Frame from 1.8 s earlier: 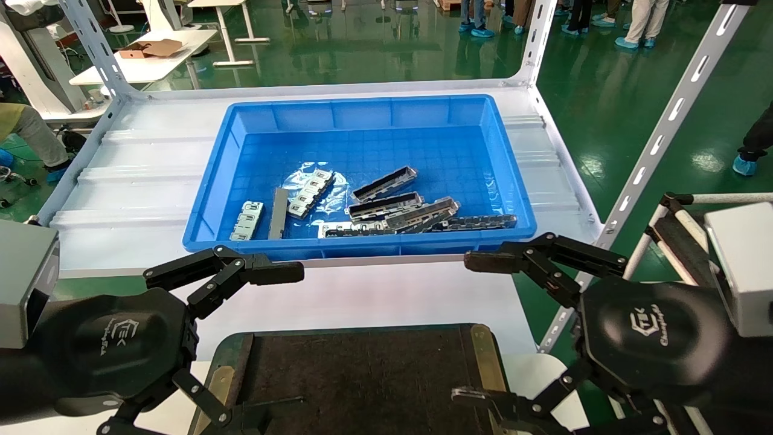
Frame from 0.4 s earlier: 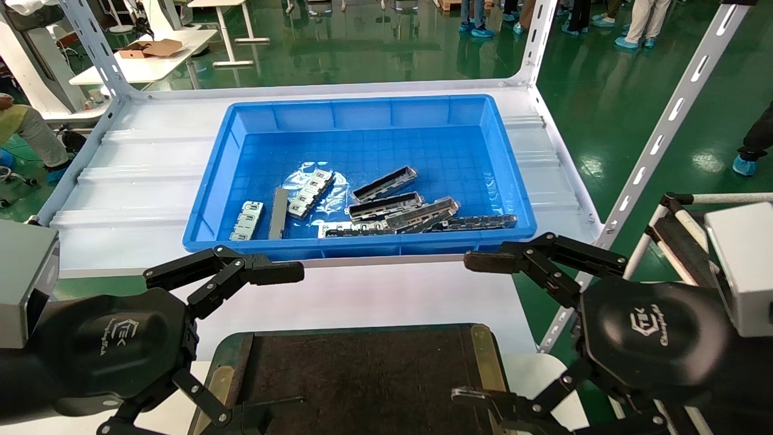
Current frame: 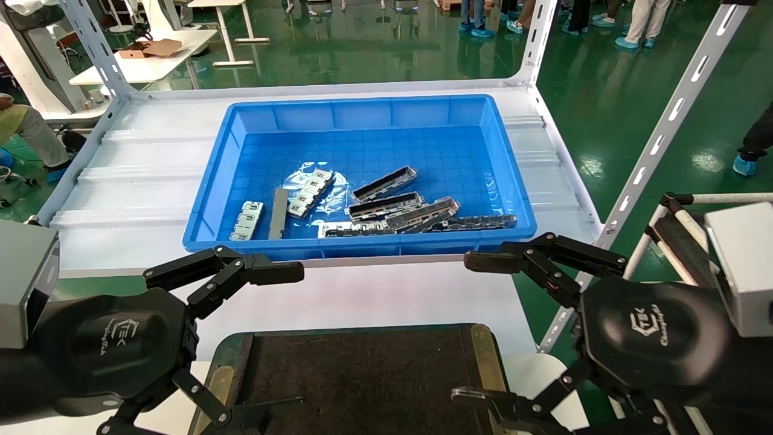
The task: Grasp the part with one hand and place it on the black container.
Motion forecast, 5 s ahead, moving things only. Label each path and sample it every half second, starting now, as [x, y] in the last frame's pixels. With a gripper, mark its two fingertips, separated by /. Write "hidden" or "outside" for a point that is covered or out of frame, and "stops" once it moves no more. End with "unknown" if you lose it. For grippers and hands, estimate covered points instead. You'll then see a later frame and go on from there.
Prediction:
long metal channel part: [384, 184] [384, 184] [384, 184] [384, 184] [384, 184] [384, 184] [384, 184] [384, 184] [379, 181] [379, 166] [391, 135]
robot's left gripper: [259, 387]/[265, 276] [282, 353]/[280, 255] [329, 266]/[311, 199] [369, 203]/[342, 159] [387, 176]/[356, 145] [383, 178]/[350, 153] [380, 184]/[347, 160] [378, 188]/[350, 169] [369, 188]/[353, 178] [362, 178]/[354, 173] [371, 144]/[363, 139]
robot's right gripper: [470, 377]/[476, 273] [470, 377]/[476, 273] [470, 377]/[476, 273] [470, 377]/[476, 273] [470, 377]/[476, 273] [470, 377]/[476, 273] [470, 376]/[475, 274] [463, 366]/[469, 280] [454, 342]/[458, 297] [452, 324]/[453, 312] [452, 321]/[452, 315]

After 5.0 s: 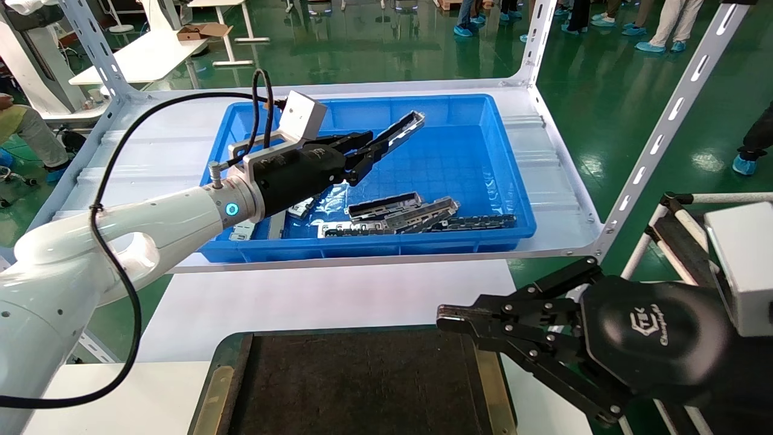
long metal channel part: [391, 135] [429, 166] [446, 265] [443, 391] [412, 390] [389, 365] [384, 362] [385, 366] [385, 366] [391, 367] [395, 369]
robot's left gripper: [371, 144]/[363, 139] [389, 147]/[381, 140] [412, 257]/[406, 245] [410, 390]/[403, 378] [395, 402]/[386, 395] [382, 373]/[372, 371] [376, 370]/[366, 371] [379, 378]/[369, 380] [379, 382]/[370, 385] [381, 380]/[371, 384] [387, 373]/[370, 379]
robot's right gripper: [452, 321]/[452, 315] [452, 321]/[452, 315] [452, 321]/[452, 315] [452, 321]/[452, 315] [452, 321]/[452, 315] [452, 321]/[452, 315] [452, 321]/[452, 315] [452, 321]/[452, 315] [452, 321]/[452, 315] [452, 323]/[453, 314] [453, 338]/[456, 300]

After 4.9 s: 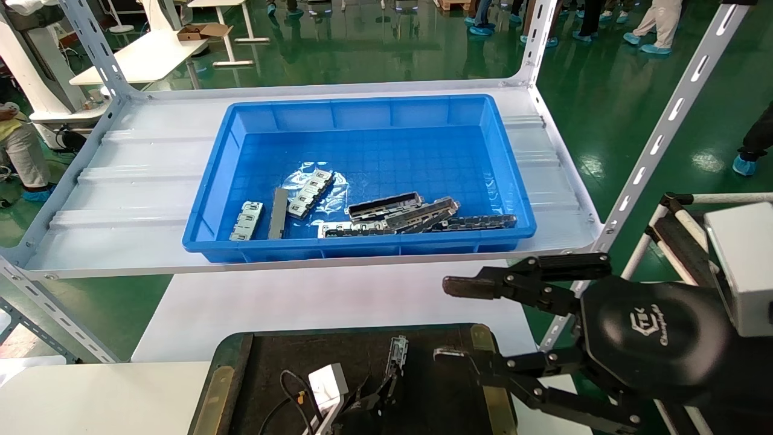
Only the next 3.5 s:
robot's left gripper: [385, 376]/[370, 381] [398, 360]/[370, 366] [398, 355]/[362, 356] [396, 379]/[358, 372] [379, 411]/[344, 396] outside/[343, 422] outside/[343, 424] outside/[324, 424]
robot's right gripper: [452, 333]/[455, 304] [459, 358]/[465, 285] [468, 374]/[474, 275] stops

